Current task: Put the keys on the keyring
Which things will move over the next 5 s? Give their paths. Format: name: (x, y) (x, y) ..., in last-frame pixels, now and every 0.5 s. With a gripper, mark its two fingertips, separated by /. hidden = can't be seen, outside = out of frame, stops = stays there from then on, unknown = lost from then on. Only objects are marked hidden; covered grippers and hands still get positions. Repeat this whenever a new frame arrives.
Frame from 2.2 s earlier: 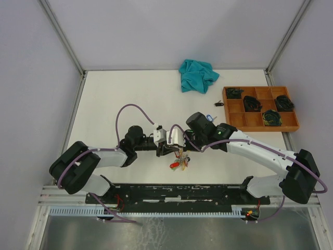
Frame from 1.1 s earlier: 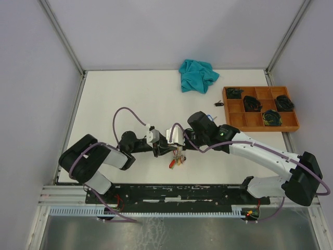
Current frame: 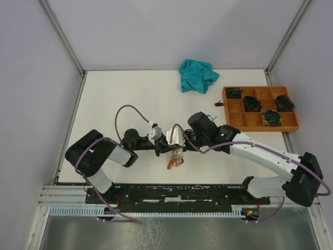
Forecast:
robot's left gripper: (180, 147)/(180, 147) (179, 145)/(179, 145) (179, 144)/(179, 144) (178, 141)/(178, 141) (176, 145)/(176, 145) (177, 149)/(177, 149) (178, 151)/(178, 151) (178, 153)/(178, 153) (178, 153)/(178, 153) (178, 152)/(178, 152) (173, 141)/(174, 144)
robot's right gripper: (181, 145)/(181, 145) (184, 147)/(184, 147) (181, 148)/(181, 148) (184, 152)/(184, 148) (186, 152)/(195, 137) (183, 141)/(197, 131) (177, 138)/(184, 135) (175, 143)/(180, 141) (176, 148)/(178, 147) (177, 145)/(177, 145) (178, 141)/(178, 141)

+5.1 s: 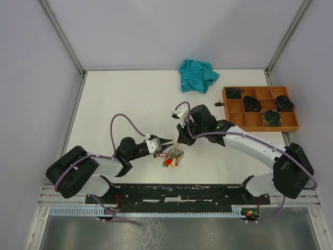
robot's left gripper: (173, 141)/(174, 143) (173, 140)/(173, 143) (174, 142)/(175, 145) (174, 141)/(175, 144) (174, 145)/(174, 145) (174, 139)/(174, 139) (174, 139)/(174, 139) (166, 140)/(166, 140) (170, 143)/(170, 143) (171, 143)/(171, 143) (173, 144)/(173, 144)
robot's right gripper: (178, 141)/(178, 141) (176, 140)/(176, 140) (174, 140)/(174, 140) (173, 142)/(173, 142) (173, 142)/(173, 142) (183, 141)/(185, 137) (187, 142)/(187, 140) (179, 144)/(180, 141) (174, 140)/(175, 137) (175, 144)/(175, 140) (173, 145)/(173, 142)

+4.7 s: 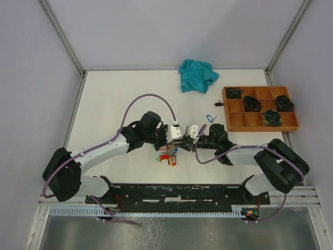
keyring with colourful tagged keys: (168, 153) (169, 154) (170, 150) (171, 146) (171, 145) (171, 145) (170, 146) (170, 147) (170, 150) (171, 154) (170, 153)
robot's left gripper: (172, 144)/(172, 144) (173, 144)/(173, 144) (172, 141)/(172, 143) (167, 137)/(169, 140) (169, 135)/(171, 138) (171, 138)/(172, 141) stops
robot's right gripper: (174, 144)/(174, 141) (173, 144)/(173, 143) (173, 140)/(173, 140) (174, 138)/(174, 138) (173, 138)/(173, 138) (173, 138)/(173, 138) (173, 139)/(173, 139) (176, 140)/(177, 137) (181, 142)/(183, 136) (177, 142)/(178, 138) (173, 142)/(173, 139)

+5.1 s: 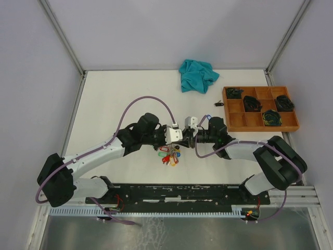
keyring with colourful tagged keys: (170, 153) (170, 154) (171, 155) (171, 154) (170, 154) (170, 154) (166, 147) (165, 144) (163, 143) stops
key with blue tag: (211, 118) (211, 118) (211, 118) (211, 118) (211, 118) (211, 118) (211, 118) hidden (211, 119) (211, 119) (206, 134)
robot's left gripper: (171, 141)/(171, 141) (171, 141)/(171, 141) (170, 142)/(170, 145) (170, 142)/(170, 145) (171, 143)/(171, 144) (171, 143)/(171, 143) (166, 136)/(166, 136) (162, 133)/(162, 133) stops
robot's right gripper: (172, 142)/(172, 140) (172, 142)/(172, 142) (172, 143)/(172, 143) (172, 143)/(172, 143) (172, 143)/(172, 143) (172, 143)/(172, 142) (178, 138)/(183, 131) (194, 128)/(207, 123) (209, 117)/(218, 116) (208, 117)/(216, 116) (211, 123)/(213, 123)

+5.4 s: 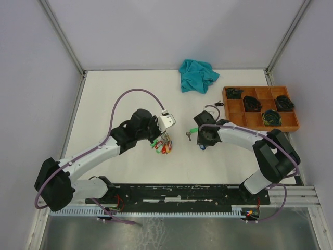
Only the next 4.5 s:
robot's right gripper: (200, 143)/(206, 143) (200, 146)/(210, 146) (199, 150)/(204, 149) (203, 150)/(204, 150) (216, 144)/(216, 144) (209, 150)/(209, 150) (191, 144)/(193, 145) (192, 138)/(202, 139) (191, 140)/(202, 139) (187, 148)/(197, 148)

